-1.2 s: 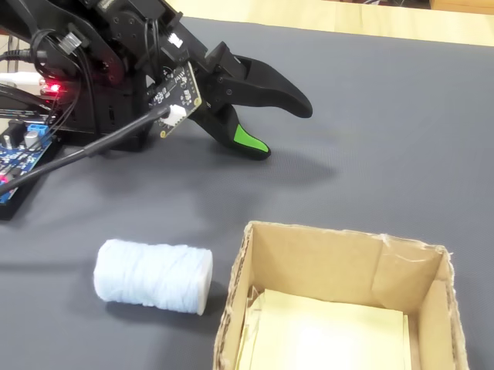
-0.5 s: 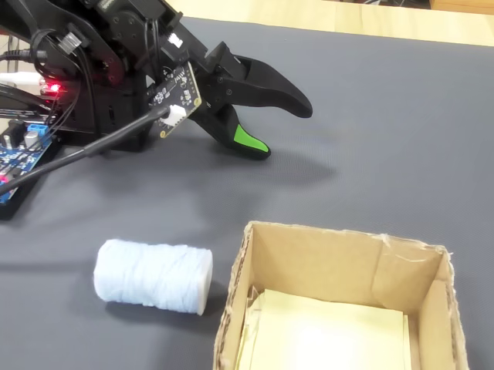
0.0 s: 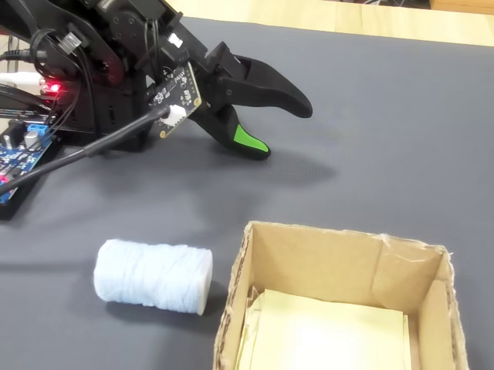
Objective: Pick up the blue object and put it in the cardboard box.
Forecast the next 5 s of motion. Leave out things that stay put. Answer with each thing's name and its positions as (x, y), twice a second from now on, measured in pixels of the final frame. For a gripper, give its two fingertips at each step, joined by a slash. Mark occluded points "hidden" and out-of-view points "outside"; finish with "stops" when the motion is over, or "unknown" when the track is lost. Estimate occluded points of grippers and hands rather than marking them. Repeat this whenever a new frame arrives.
light blue thread spool: (153, 277) (153, 277) (153, 277) (153, 277) (153, 277) (153, 277) (153, 277) (153, 275) (176, 254) (216, 221) (255, 188)
black robot gripper: (308, 114)/(267, 155) (309, 115)/(267, 155) (310, 123)/(274, 160) (293, 139)/(264, 161) (248, 170)/(233, 169) (195, 220)/(192, 196) (158, 276)/(161, 231) (148, 306)/(151, 252) (175, 287)/(173, 243) (221, 246)/(210, 219) (266, 205)/(247, 195)

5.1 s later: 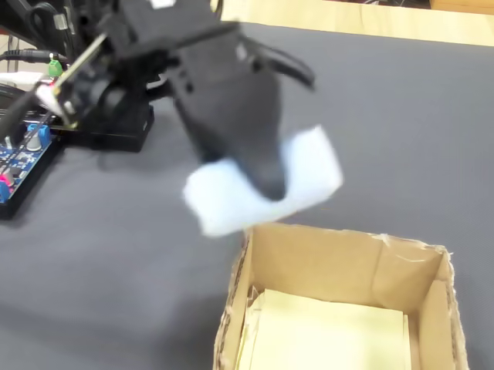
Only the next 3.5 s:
light blue thread spool: (263, 182) (278, 238) (292, 295) (301, 328) stops
black robot gripper: (275, 197)/(254, 190) (326, 163)/(298, 177) (376, 130)/(343, 164) (392, 105)/(354, 149) (353, 94)/(314, 133) (315, 116)/(276, 150) (307, 122)/(268, 156) (306, 123)/(267, 156)

